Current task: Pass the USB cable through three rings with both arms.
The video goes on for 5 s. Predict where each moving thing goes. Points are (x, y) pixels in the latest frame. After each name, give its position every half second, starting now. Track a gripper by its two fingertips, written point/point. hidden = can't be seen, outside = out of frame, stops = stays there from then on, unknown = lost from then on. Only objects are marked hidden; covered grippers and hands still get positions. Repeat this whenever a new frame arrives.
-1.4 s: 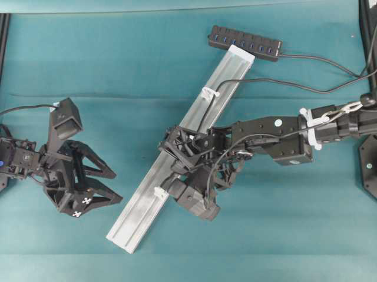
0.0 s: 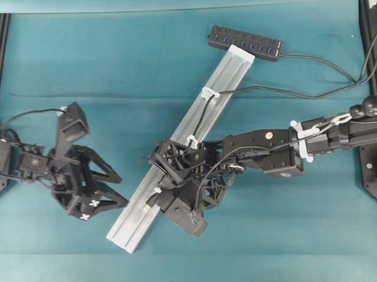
black USB cable: (270, 89) (270, 89) (269, 88) (269, 88) (269, 88) (269, 88) (269, 88) (265, 88) (256, 86) (246, 83) (243, 83)
robot's left gripper: (120, 177)/(127, 203) (139, 185)/(150, 209) (149, 191)/(161, 214) (152, 195)/(159, 210) (154, 201)/(155, 204) (153, 201)/(155, 204) (152, 201)/(153, 204) (144, 200)/(146, 203) (138, 210)/(139, 213) (137, 211)/(138, 214) (130, 209)/(132, 212)
robot's right gripper: (163, 189)/(159, 186) (163, 187)/(159, 184) (164, 186)/(160, 183) (164, 186)/(161, 183) (165, 187)/(161, 184) (165, 187)/(161, 184) (172, 192)/(154, 178) (178, 190)/(156, 167) (180, 172)/(166, 144) (183, 172)/(169, 144) (184, 172)/(170, 143)

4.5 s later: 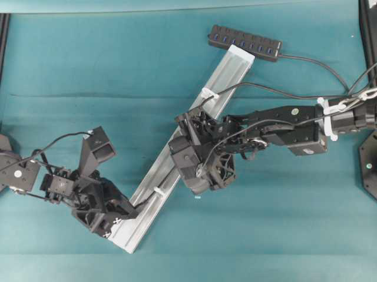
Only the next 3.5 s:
robot's left gripper: (136, 211)/(138, 214) (130, 210)/(132, 212) (133, 210)/(134, 212) (130, 201)/(139, 221) (130, 194)/(134, 223) (114, 162)/(101, 204) (82, 104)/(72, 149) (55, 93)/(48, 143)
robot's right gripper: (183, 172)/(169, 144) (184, 172)/(170, 143) (185, 170)/(171, 142) (182, 171)/(172, 141) (175, 162)/(166, 129) (185, 115)/(185, 79) (236, 108)/(239, 70) (284, 125)/(283, 86)

